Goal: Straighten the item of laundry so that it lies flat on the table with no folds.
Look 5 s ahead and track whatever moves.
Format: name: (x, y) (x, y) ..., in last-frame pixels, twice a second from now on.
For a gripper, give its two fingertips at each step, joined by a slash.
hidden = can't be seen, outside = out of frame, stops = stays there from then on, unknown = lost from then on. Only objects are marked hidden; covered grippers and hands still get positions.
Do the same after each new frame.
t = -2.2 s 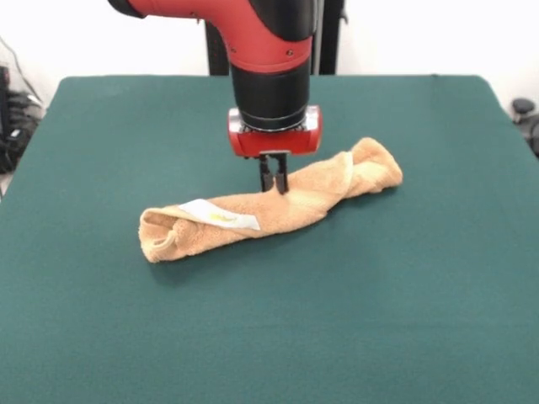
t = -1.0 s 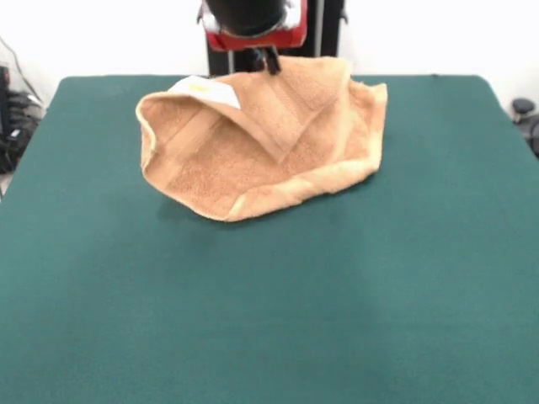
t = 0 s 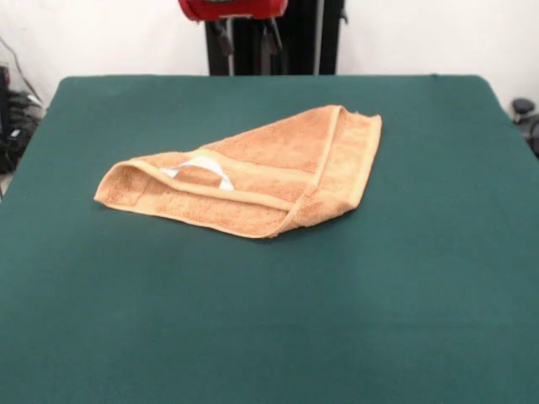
gripper: (269, 52)/(235, 53) (275, 28)/(239, 29) (253, 95)/(216, 93) (218, 127)/(180, 123) (229, 133)/(191, 130) (261, 174)/(226, 174) (297, 204)/(267, 205) (314, 214)/(285, 215) (315, 214)/(286, 215) (329, 193)/(301, 195) (342, 149)/(314, 154)

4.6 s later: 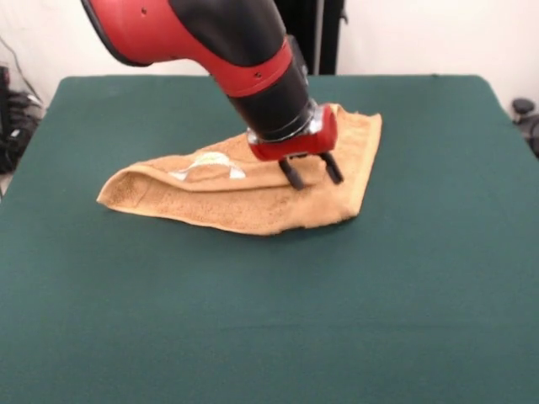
gripper: (335, 180)/(307, 184) (343, 146)/(315, 151) (337, 154)/(309, 159) (292, 201)/(257, 205) (313, 189)/(279, 194) (324, 183)/(294, 188) (333, 195)/(304, 200) (336, 187)/(308, 192) (341, 158)/(313, 164) (315, 155)/(285, 160) (249, 212)/(212, 214)

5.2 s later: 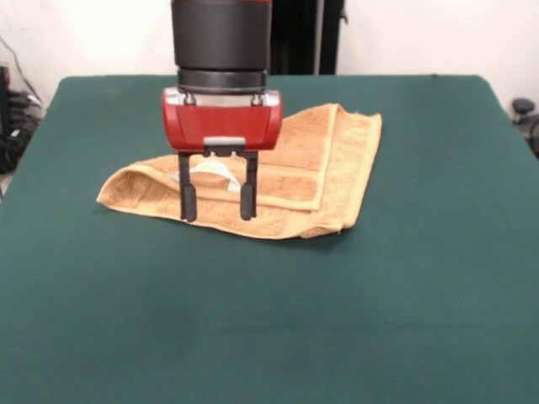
gripper: (241, 217)/(198, 217) (236, 220)/(195, 221) (263, 231)/(228, 234) (291, 244)/(259, 248) (294, 247)/(261, 252) (295, 244)/(263, 249) (293, 240)/(260, 245) (270, 236)/(236, 240) (266, 230)/(233, 235) (277, 210)/(245, 215) (288, 202)/(257, 207)

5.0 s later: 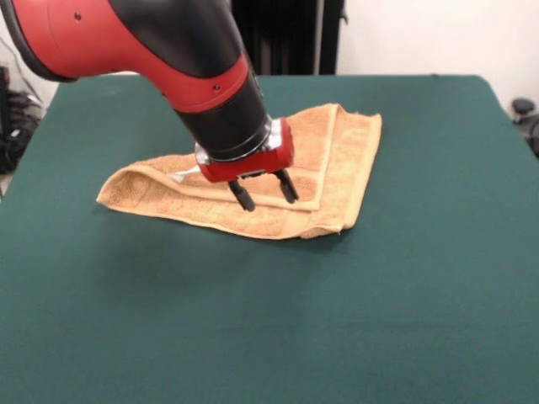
gripper: (288, 202)/(257, 207) (299, 211)/(269, 216) (302, 215)/(273, 221) (303, 216)/(273, 221) (306, 217)/(277, 222) (309, 217)/(280, 222) (319, 208)/(289, 213) (325, 201)/(297, 207) (324, 216)/(293, 222) (323, 221)/(289, 227) (321, 201)/(289, 207)

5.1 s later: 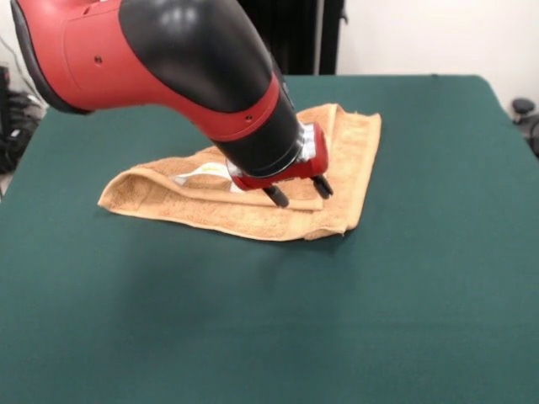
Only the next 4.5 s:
gripper: (321, 198)/(290, 204) (321, 195)/(289, 201) (322, 196)/(291, 201) (319, 193)/(290, 199) (322, 192)/(294, 197) (321, 193)/(293, 198) (322, 194)/(293, 199) (321, 193)/(293, 198) (308, 180)/(280, 184) (280, 122)/(253, 125)

